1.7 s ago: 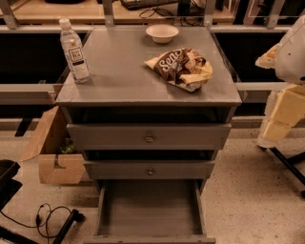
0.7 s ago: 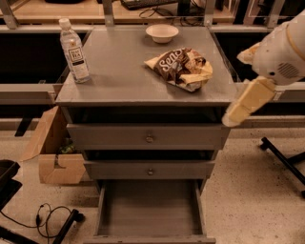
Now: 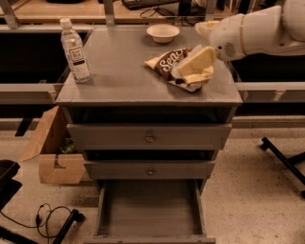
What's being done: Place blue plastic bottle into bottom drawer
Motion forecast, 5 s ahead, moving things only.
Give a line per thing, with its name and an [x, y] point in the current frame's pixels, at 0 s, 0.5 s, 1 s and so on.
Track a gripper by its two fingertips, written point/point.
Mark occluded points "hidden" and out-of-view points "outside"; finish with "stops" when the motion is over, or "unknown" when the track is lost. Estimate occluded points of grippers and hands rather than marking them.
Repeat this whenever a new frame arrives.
clear plastic bottle with white cap: [75, 53] [75, 53] [75, 53] [75, 53] [75, 53] [75, 53] [74, 53] [72, 53] [71, 53] [71, 54] [76, 39]
robot gripper with yellow fingers: [175, 74]/[196, 26] [152, 67]/[172, 22] [129, 60]/[148, 18] [107, 56]/[125, 17] [86, 59]/[103, 24] [71, 59]/[89, 25] [60, 54]/[76, 28] [54, 49]/[66, 31] [55, 48]/[65, 32] [54, 48]/[64, 32] [56, 32]/[70, 16]

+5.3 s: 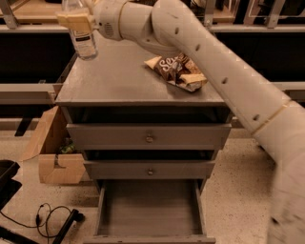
clear plastic bottle with white cap: [80, 23] [88, 37] [85, 78] [76, 132] [85, 151] [102, 154] [126, 160] [134, 170] [130, 179] [130, 186] [134, 191]
robot gripper with yellow fingers: [58, 17]/[75, 0] [66, 30]/[90, 12] [63, 71]/[88, 53] [55, 126]/[77, 109] [66, 147]/[85, 131] [86, 150]/[102, 135] [112, 157]/[125, 142] [122, 168]/[134, 152] [119, 177]/[131, 160] [119, 185]/[129, 168] [123, 191]/[132, 174]

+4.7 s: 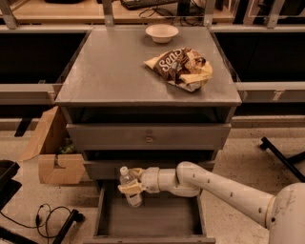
clear plastic bottle with white cap: [131, 188] [136, 192] [138, 194] [138, 194] [137, 195] [135, 197] [133, 199] [132, 201] [132, 204] [131, 206] [131, 208]
robot gripper with yellow fingers: [119, 188]/[129, 171] [125, 192]/[133, 176] [128, 195]/[136, 179] [129, 196]/[137, 180] [128, 197]/[136, 180] [127, 199]/[134, 183] [126, 202]/[132, 186] [126, 204]/[131, 188] [125, 206]/[131, 190] [125, 208]/[130, 192] [125, 214]/[131, 191]

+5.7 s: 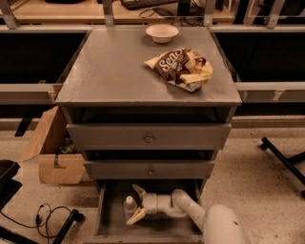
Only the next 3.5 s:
robot gripper with yellow fingers: [128, 223]/[133, 186] [131, 224]/[133, 187] [135, 224]/[134, 187] [144, 224]/[142, 184] [146, 230]/[148, 185] [149, 233]/[150, 187] [159, 235]/[161, 187] [171, 242]/[169, 197]

